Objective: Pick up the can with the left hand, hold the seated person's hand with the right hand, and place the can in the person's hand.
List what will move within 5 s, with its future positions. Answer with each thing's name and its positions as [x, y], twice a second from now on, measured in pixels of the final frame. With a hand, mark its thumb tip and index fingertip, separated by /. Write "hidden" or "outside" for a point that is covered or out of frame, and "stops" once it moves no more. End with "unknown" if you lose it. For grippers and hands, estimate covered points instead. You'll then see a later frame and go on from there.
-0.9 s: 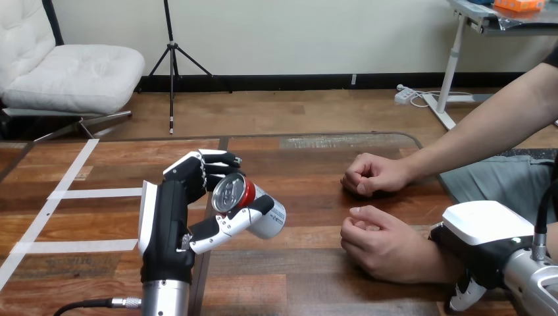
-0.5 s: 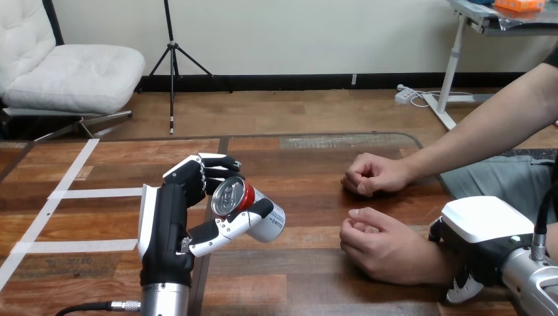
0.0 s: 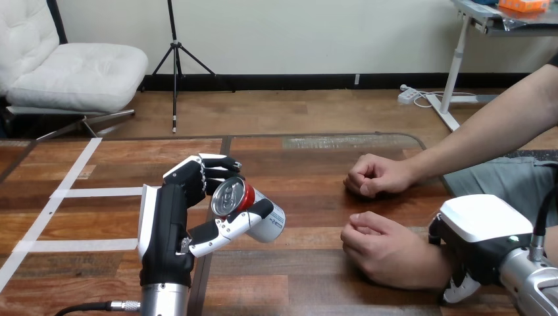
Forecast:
red and white drink can: [248, 210] [248, 210] [248, 209] [248, 208] [249, 208] [254, 210] [256, 209] [258, 208] [259, 208] [258, 208] [262, 207]
left robot hand: [270, 204]/[241, 166] [270, 205]/[240, 167] [270, 204]/[239, 165] [270, 203]/[240, 164] [272, 203]/[241, 164] [276, 205]/[245, 166] [279, 205]/[248, 165] [280, 205]/[250, 164] [281, 205]/[253, 165] [280, 205]/[252, 164] [286, 205]/[258, 164]
right robot hand: [444, 301]/[432, 230] [443, 297]/[432, 227] [445, 292]/[434, 224] [442, 289]/[434, 221] [438, 285]/[430, 214] [431, 282]/[420, 204] [418, 268]/[403, 186] [401, 253]/[382, 169] [385, 247]/[362, 161] [377, 247]/[351, 161] [374, 248]/[348, 162]
human hand on the right: [351, 218]/[347, 228] [352, 220]/[347, 230] [351, 220]/[345, 230] [347, 216]/[338, 232] [341, 206]/[316, 236] [329, 194]/[295, 250] [312, 174]/[269, 247] [290, 162]/[244, 246] [273, 161]/[229, 254] [266, 162]/[224, 258] [263, 164]/[222, 257]

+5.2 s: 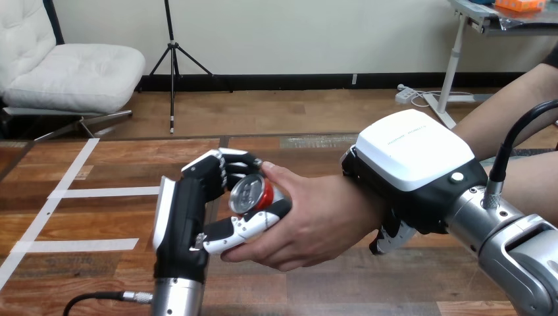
red and white drink can: [264, 206] [269, 206] [275, 205] [276, 205] [276, 207] [278, 205] [286, 200] [296, 197] [305, 194] [307, 190] [310, 187]
left robot hand: [289, 204]/[261, 163] [296, 206]/[268, 162] [304, 207]/[275, 160] [307, 209]/[277, 158] [307, 211]/[277, 159] [309, 213]/[279, 152] [316, 222]/[285, 139] [329, 240]/[297, 133] [340, 254]/[308, 126] [343, 255]/[312, 122] [347, 256]/[316, 117]
right robot hand: [373, 249]/[346, 162] [372, 253]/[344, 165] [372, 257]/[341, 167] [371, 258]/[339, 168] [370, 258]/[338, 168] [372, 259]/[339, 169] [379, 262]/[339, 169] [389, 266]/[339, 171] [396, 269]/[339, 171] [394, 264]/[338, 165] [391, 260]/[337, 160]
human hand on the right: [262, 165]/[221, 257] [266, 171]/[234, 240] [270, 177]/[246, 223] [272, 179]/[249, 220] [272, 180]/[249, 221] [272, 180]/[251, 216] [277, 178]/[258, 206] [286, 178]/[267, 201] [294, 177]/[275, 196] [298, 174]/[277, 193] [301, 171]/[279, 189]

